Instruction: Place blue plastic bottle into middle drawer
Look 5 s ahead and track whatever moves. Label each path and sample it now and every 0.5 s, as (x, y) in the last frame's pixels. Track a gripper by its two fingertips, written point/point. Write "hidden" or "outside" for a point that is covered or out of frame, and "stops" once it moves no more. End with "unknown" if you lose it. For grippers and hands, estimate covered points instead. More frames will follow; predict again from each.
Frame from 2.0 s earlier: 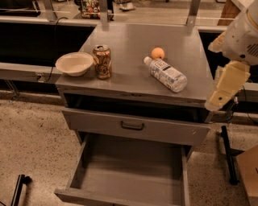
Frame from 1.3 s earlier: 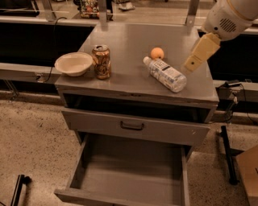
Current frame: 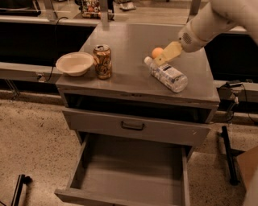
clear plastic bottle with blue label: (166, 75) (166, 75) (166, 75) (169, 77) (181, 77) (190, 72) (186, 80) (178, 98) (168, 128) (154, 130) (146, 138)
robot gripper with yellow fingers: (154, 66)/(179, 37) (149, 72)/(170, 47) (144, 77)/(165, 55) (153, 78)/(164, 65) (166, 78)/(174, 64) (170, 73)/(179, 58) (169, 81)/(177, 66) (163, 100)/(170, 84) (153, 133)/(159, 113) (142, 135)/(148, 116) (136, 143)/(141, 124)

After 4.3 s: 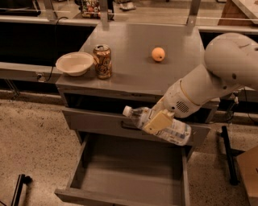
clear plastic bottle with blue label: (159, 126) (148, 136) (142, 142) (140, 156) (140, 165) (142, 169) (137, 174) (137, 179) (136, 181) stops
robot gripper with yellow fingers: (146, 130)/(152, 111) (137, 142)/(143, 122) (133, 147)/(138, 128) (132, 162)/(136, 143) (132, 171)/(136, 152) (135, 175)/(138, 157) (131, 180)/(133, 163) (129, 186)/(132, 168) (129, 188)/(131, 171) (128, 188)/(131, 170) (128, 192)/(131, 167)

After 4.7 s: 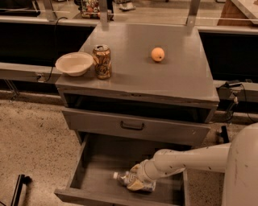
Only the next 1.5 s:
robot gripper with yellow fingers: (128, 188)/(131, 170) (128, 194)/(132, 166) (129, 197)/(132, 163) (131, 199)/(132, 161)

